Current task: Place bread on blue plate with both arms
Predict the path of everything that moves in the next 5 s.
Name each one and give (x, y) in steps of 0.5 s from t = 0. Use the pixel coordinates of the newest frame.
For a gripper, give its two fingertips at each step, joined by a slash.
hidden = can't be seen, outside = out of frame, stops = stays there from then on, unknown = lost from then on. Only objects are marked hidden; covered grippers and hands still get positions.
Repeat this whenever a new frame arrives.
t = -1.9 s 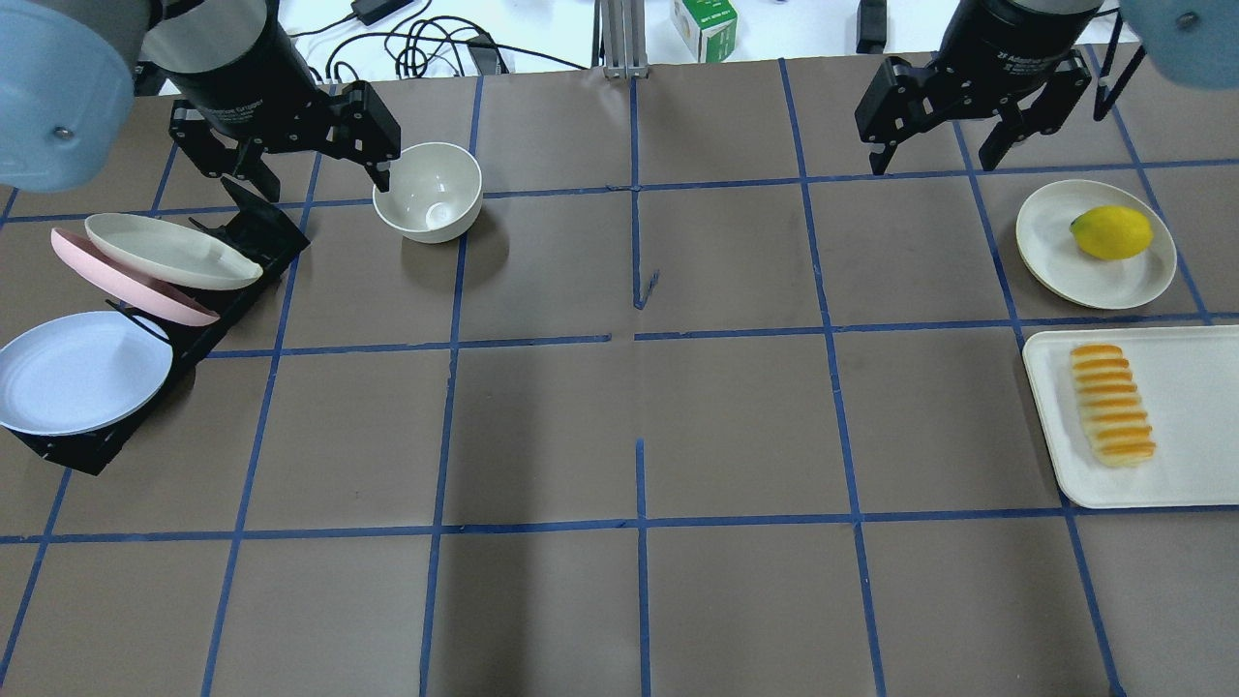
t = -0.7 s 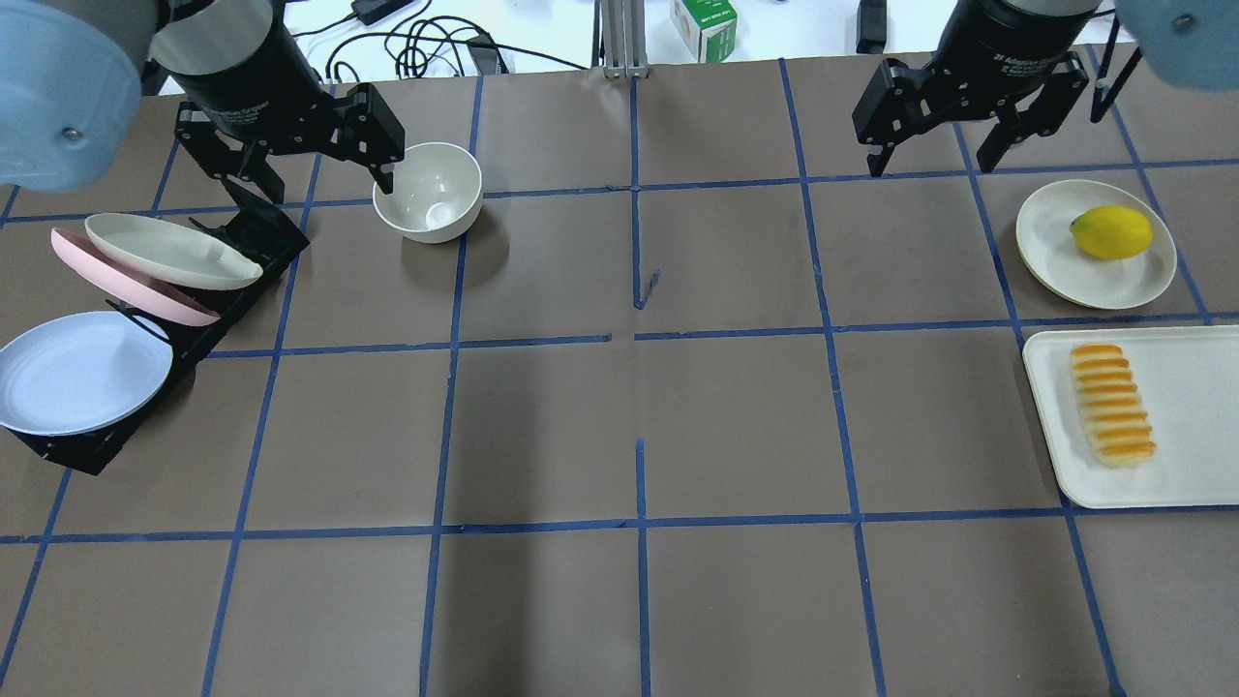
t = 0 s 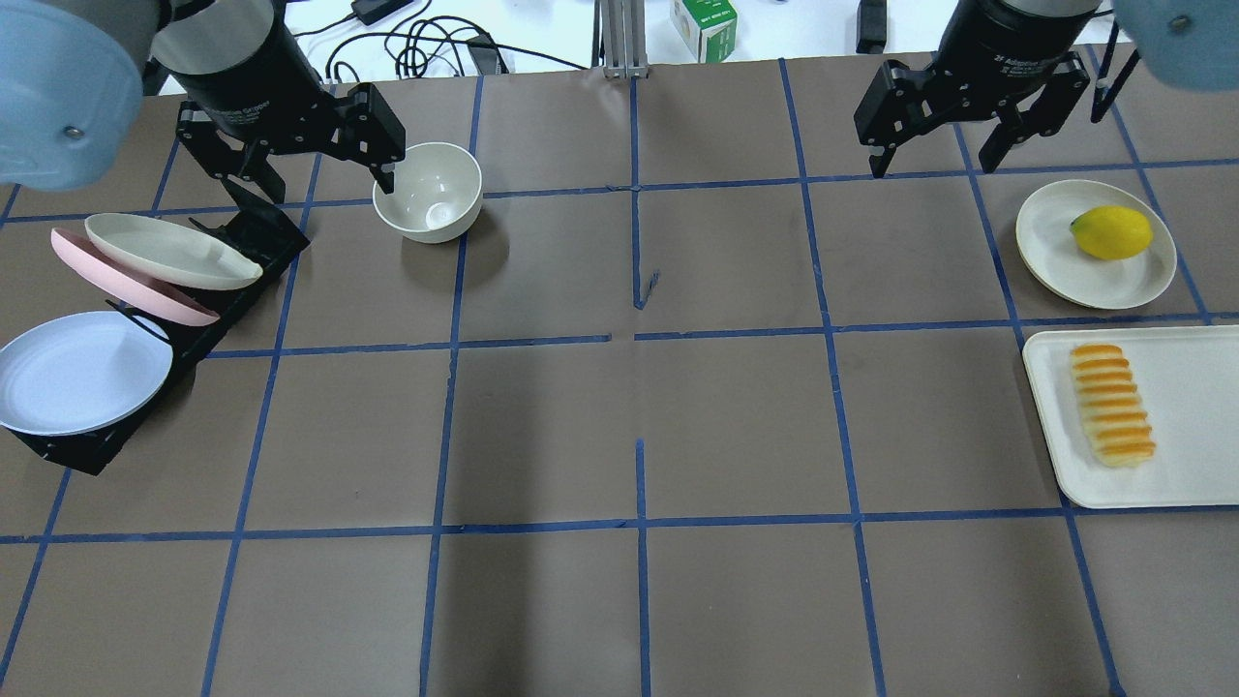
blue plate: (81, 372) (81, 372) (81, 372) (81, 372) (81, 372) (81, 372) (81, 372) (81, 372) (78, 372) (48, 359) (17, 346)
ridged yellow bread: (1111, 405) (1111, 405) (1111, 405) (1111, 405) (1111, 405) (1111, 405) (1111, 405) (1114, 407) (1122, 408) (1153, 374) (1184, 338)
robot's left gripper: (288, 197)/(387, 186) (271, 180)/(372, 166) (98, 176)/(203, 142) outside/(24, 172) outside outside outside outside/(5, 387) outside outside outside
robot's right gripper: (878, 170)/(979, 166) (880, 171)/(981, 166) (900, 181)/(1001, 174) (932, 207)/(1031, 197) (1057, 277)/(1151, 275) (1068, 363)/(1149, 361) (1082, 387)/(1158, 379) (1086, 404)/(1159, 395) (1087, 410)/(1147, 402) (1129, 403)/(1144, 401) (1168, 360)/(1183, 359)

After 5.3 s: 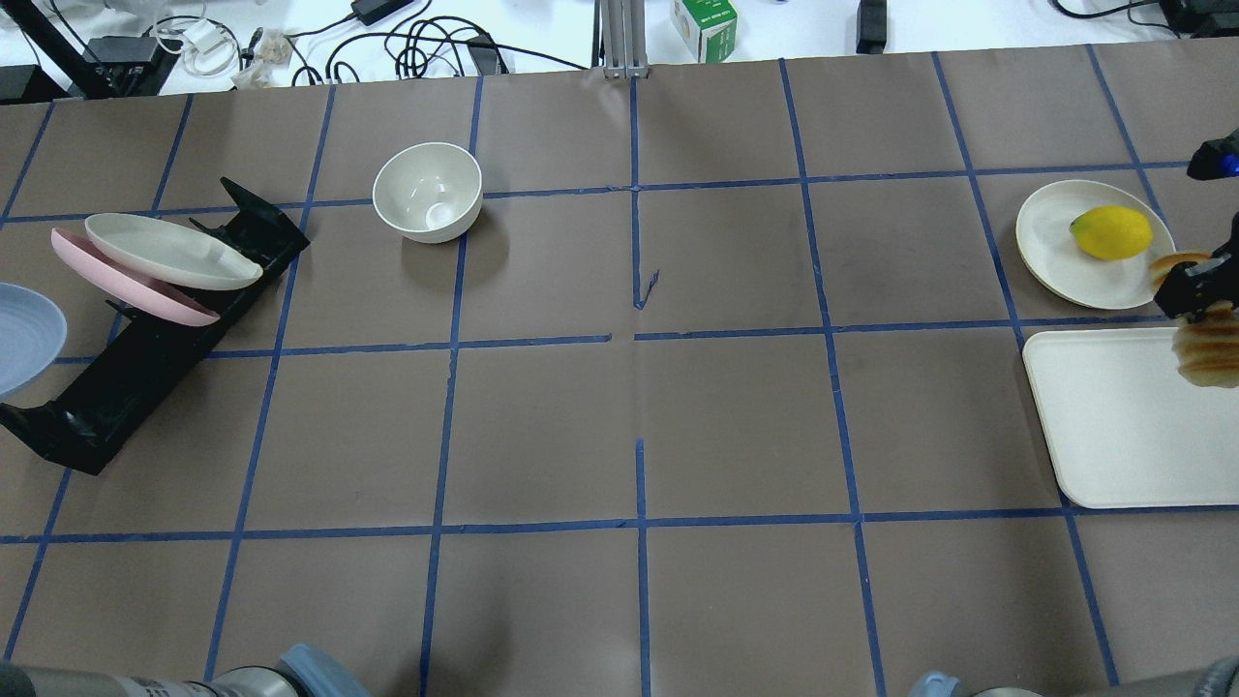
blue plate: (0, 339) (82, 266) (220, 257) (392, 288) (564, 319) (641, 338) stops
ridged yellow bread: (1200, 319) (1164, 237) (1080, 215) (967, 232) (853, 248) (770, 274) (704, 296) (656, 309) (632, 323) (614, 332) (606, 332)
robot's left gripper: outside outside (200, 218)/(200, 218) (469, 236)/(469, 236) (556, 299)/(556, 299) (576, 319)/(576, 319) (536, 284)/(581, 291) (427, 269)/(494, 281) (328, 221)/(413, 231) (308, 216)/(399, 221) (315, 218)/(406, 222)
robot's right gripper: (1187, 323)/(1201, 321) (1165, 237)/(1179, 235) (1048, 203)/(1063, 202) (906, 208)/(921, 206) (823, 246)/(836, 244) (753, 281)/(765, 278) (700, 300)/(711, 298) (640, 309)/(650, 308) (622, 315)/(648, 311) (604, 300)/(668, 293) (635, 239)/(704, 239)

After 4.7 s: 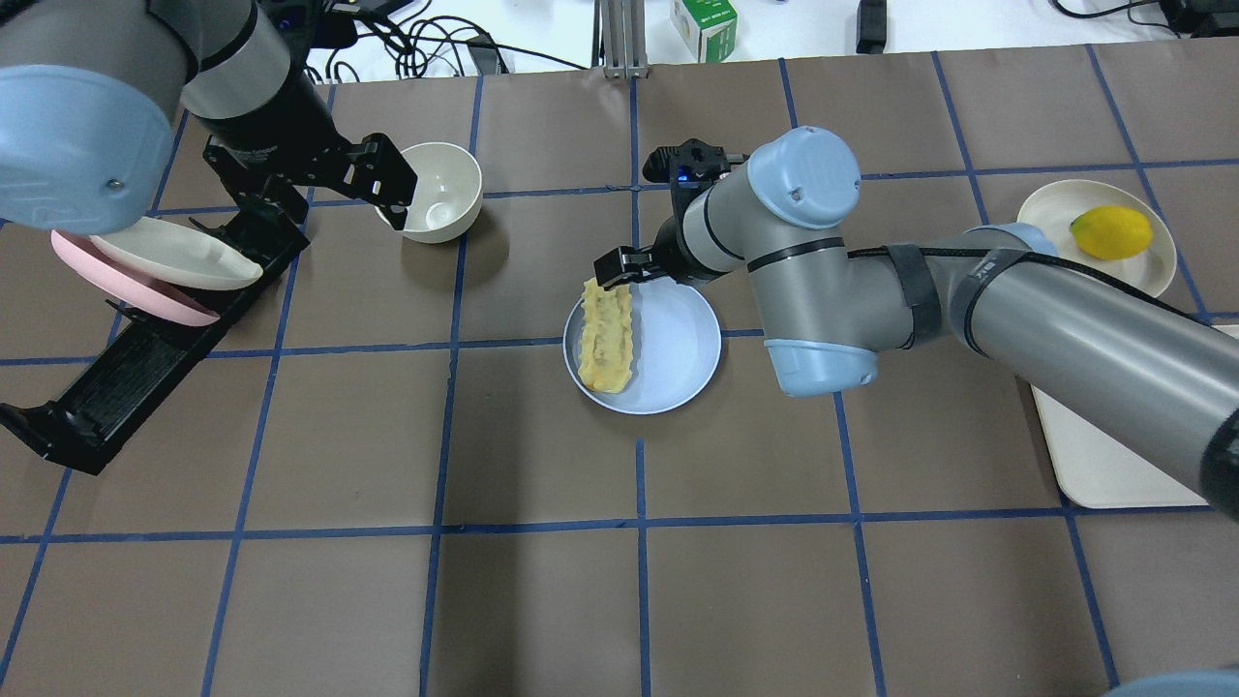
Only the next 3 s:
robot's right gripper: (610, 278)/(676, 273) (665, 207)/(739, 211) (810, 143)/(903, 146) (854, 160)/(954, 157) (853, 191)/(952, 186) stops

